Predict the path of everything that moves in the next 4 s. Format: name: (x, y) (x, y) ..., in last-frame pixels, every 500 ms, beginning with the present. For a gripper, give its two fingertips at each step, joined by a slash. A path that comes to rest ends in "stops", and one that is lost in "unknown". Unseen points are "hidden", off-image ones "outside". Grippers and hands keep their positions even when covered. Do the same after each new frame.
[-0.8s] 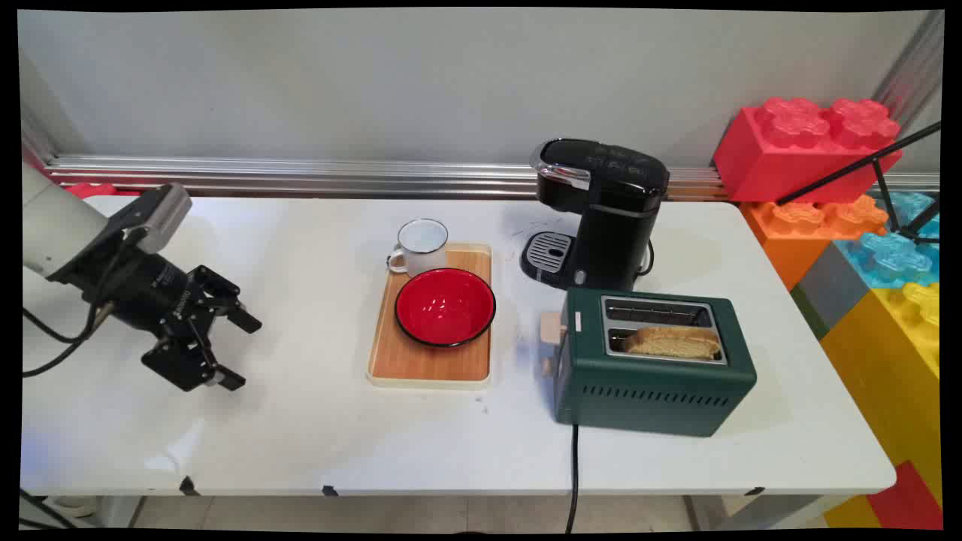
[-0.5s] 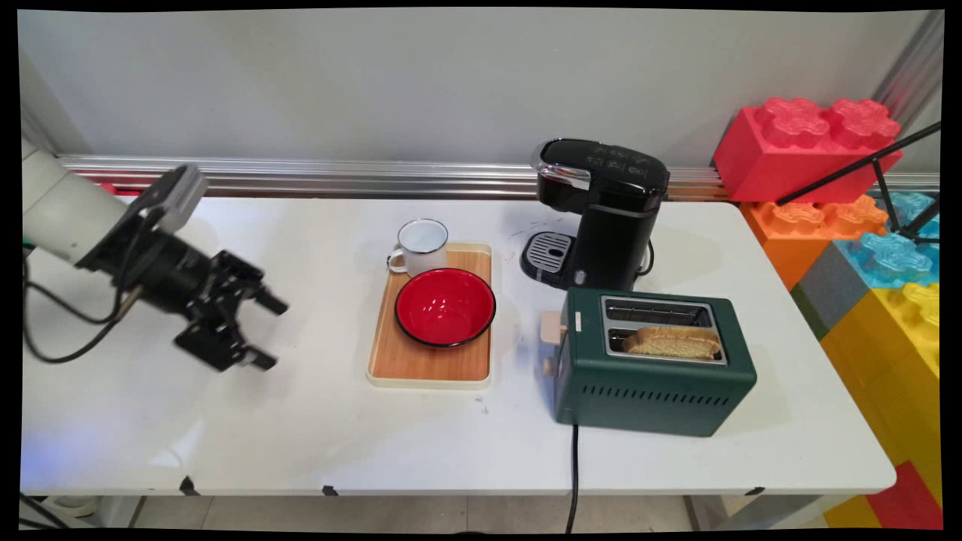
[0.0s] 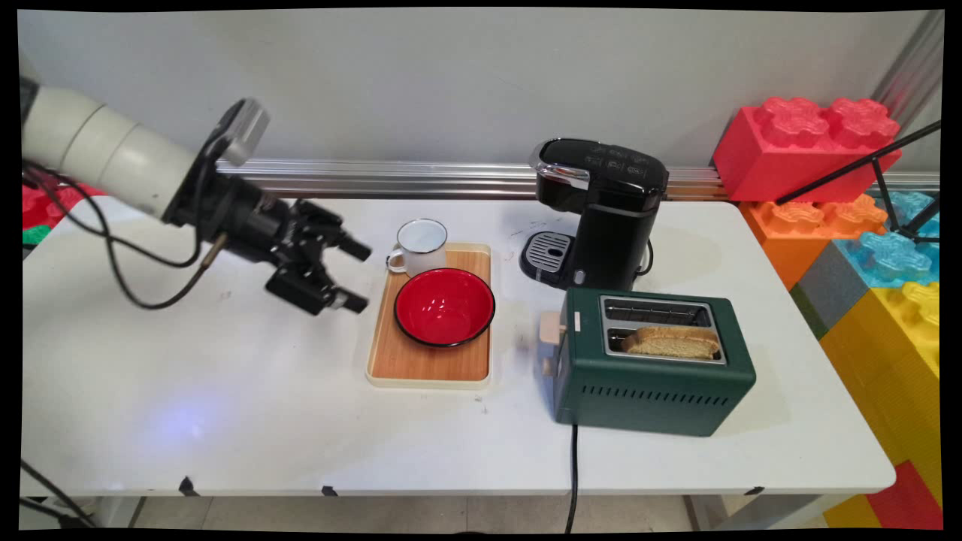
black robot gripper: (367, 254)/(364, 307) (403, 260)/(398, 299) (436, 268)/(430, 291) (448, 280)/(445, 288) (487, 289)/(484, 297) (526, 298)/(523, 306) (551, 307)/(548, 314) (555, 315)/(552, 322) (558, 323)/(555, 331)

